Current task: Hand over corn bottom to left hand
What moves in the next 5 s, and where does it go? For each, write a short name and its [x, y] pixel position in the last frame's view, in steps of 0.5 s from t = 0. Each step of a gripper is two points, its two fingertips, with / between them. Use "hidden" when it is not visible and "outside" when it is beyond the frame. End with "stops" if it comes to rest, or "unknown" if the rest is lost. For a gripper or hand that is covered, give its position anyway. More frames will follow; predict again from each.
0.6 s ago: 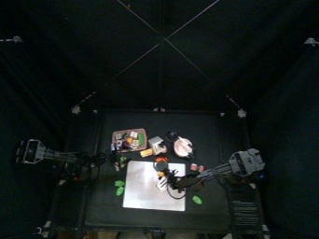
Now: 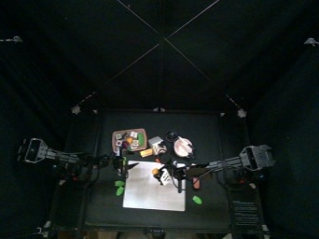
yellow toy corn bottom: [155, 172] [154, 167] [152, 163] [151, 158] [149, 157] [148, 156] stops
robot's left gripper: [138, 155]/[138, 167] [139, 154]/[140, 166] [139, 153]/[140, 166] [141, 155]/[142, 167] [145, 155]/[147, 167] [147, 154]/[150, 166] stops
robot's right gripper: [154, 176]/[159, 171] [154, 171]/[158, 166] [152, 167]/[156, 162] [150, 162]/[153, 158] [149, 158]/[152, 154] [148, 158]/[150, 154] [147, 159]/[149, 155] stops

